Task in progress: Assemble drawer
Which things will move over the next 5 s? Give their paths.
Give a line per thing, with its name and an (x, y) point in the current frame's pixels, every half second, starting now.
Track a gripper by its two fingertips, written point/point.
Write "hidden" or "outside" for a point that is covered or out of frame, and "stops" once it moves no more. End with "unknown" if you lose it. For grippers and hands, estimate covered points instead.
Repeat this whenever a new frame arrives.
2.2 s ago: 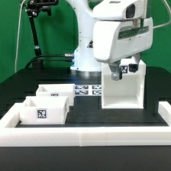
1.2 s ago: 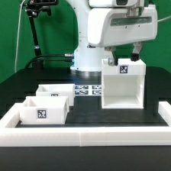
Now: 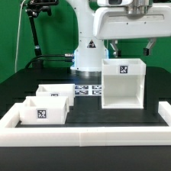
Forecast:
white drawer housing: (123, 83) (123, 83) (123, 83) (123, 83) (122, 84) (120, 87) (120, 95) (121, 95) (122, 94) (124, 92) (133, 90)
gripper: (120, 56)/(143, 54) (128, 60)/(153, 60) (130, 68)/(153, 67) (139, 68)/(144, 68) (141, 68)/(142, 68) (140, 69)/(141, 69) (141, 76)/(143, 76) (143, 77)/(144, 77) (139, 78)/(141, 78) (139, 78)/(141, 78) (140, 76)/(141, 77)

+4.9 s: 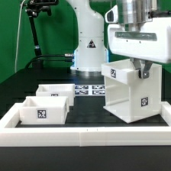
white drawer housing: (133, 90) (135, 89) (138, 89) (141, 89) (143, 89) (145, 89) (145, 90) (147, 92) (148, 96) (150, 98) (150, 99)
gripper: (141, 77)/(143, 77) (140, 76)/(140, 77) (142, 77)/(143, 77) (144, 80)/(145, 80) (147, 81)/(148, 81) (153, 80)/(154, 81) (153, 81)/(153, 81) (154, 83)/(154, 83) (157, 85)/(158, 86) (159, 88)/(160, 89) (160, 90)/(161, 91)

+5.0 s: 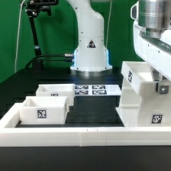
white drawer housing: (150, 99) (149, 103) stops
gripper: (160, 90)/(161, 91) (158, 89)/(164, 95) (154, 85)/(169, 99) (148, 69)/(167, 80) (128, 60)/(152, 67) (114, 64)/(147, 67) (78, 70)/(110, 70) (65, 77)/(97, 77) (61, 78)/(93, 77) (51, 88)/(80, 88) (51, 98)/(78, 98)

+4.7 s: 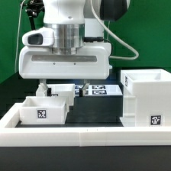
white drawer with knob: (44, 110) (44, 110) (44, 110) (44, 110) (44, 110) (44, 109) (43, 108) (49, 105) (56, 102) (63, 105) (73, 108)
gripper: (50, 94)/(78, 94) (51, 98)/(78, 98) (50, 102)/(76, 102) (50, 109)/(76, 110) (50, 110)/(76, 111) (60, 110)/(65, 110) (62, 110)/(64, 110) (70, 105)/(72, 105) (72, 103)/(73, 103) (73, 104)/(74, 104) (72, 105)/(73, 104)

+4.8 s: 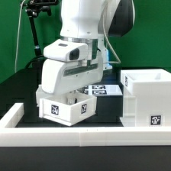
white drawer with knob: (68, 108) (79, 109) (90, 109) (91, 111) (91, 113) (89, 115) (86, 115) (79, 115) (80, 116) (82, 117) (88, 117)
gripper: (73, 105)/(74, 104) (74, 105)/(74, 104) (77, 106)/(77, 105) (80, 110)/(80, 109) (80, 111)/(80, 110) (76, 111)/(76, 110) (74, 111)/(74, 110) (65, 110)/(65, 110) (60, 110)/(60, 110) (76, 113)/(76, 112) (78, 113)/(78, 112)

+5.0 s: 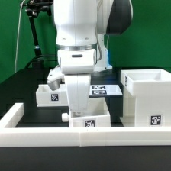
white drawer with knob: (88, 117) (92, 117) (95, 117) (105, 118) (109, 119) (110, 119) (112, 119) (118, 119) (118, 119) (119, 119) (120, 119)
gripper: (78, 113)/(78, 112) (81, 114)/(81, 114) (83, 114)/(82, 114) (94, 116)/(94, 115) (95, 117)/(95, 116) (99, 117)/(98, 116) (99, 117)/(98, 116) (103, 117)/(102, 116) (104, 117)/(103, 116) (107, 116)/(107, 116) (108, 116)/(108, 115)

